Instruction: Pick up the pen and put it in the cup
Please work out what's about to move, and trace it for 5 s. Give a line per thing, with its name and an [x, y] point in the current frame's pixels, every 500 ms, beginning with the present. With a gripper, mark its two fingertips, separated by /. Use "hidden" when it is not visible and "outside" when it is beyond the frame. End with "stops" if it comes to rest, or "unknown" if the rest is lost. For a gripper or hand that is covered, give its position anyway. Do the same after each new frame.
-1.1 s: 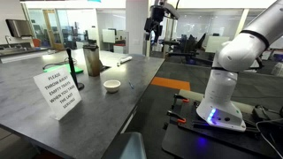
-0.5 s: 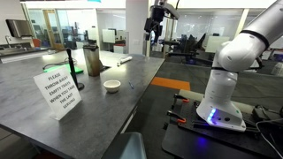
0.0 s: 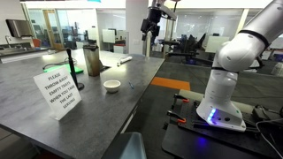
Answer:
blue pen: [131, 85] [131, 85] [131, 85] [131, 85] [131, 85] [131, 85] [131, 85] [131, 85] [129, 82] [120, 78] [113, 79]
gripper: [151, 43]/[144, 41] [144, 56]/[134, 56] [143, 68]/[134, 69] [140, 75]/[130, 77] [140, 75]/[130, 77] [137, 78]/[128, 80] [134, 83]/[126, 84] [131, 83]/[129, 84] [129, 82]/[128, 82] [119, 74]/[118, 74] [112, 75]/[111, 75]

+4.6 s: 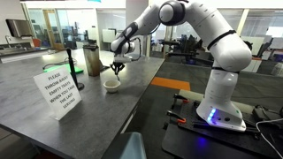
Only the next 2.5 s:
blue pen: [118, 77] [112, 79] [112, 81] [111, 82] stops
gripper: [117, 74]/[116, 74] [111, 76]/[110, 76] [111, 78]/[110, 78] [112, 78]/[108, 78] [116, 76]/[106, 77] [120, 74]/[110, 75]

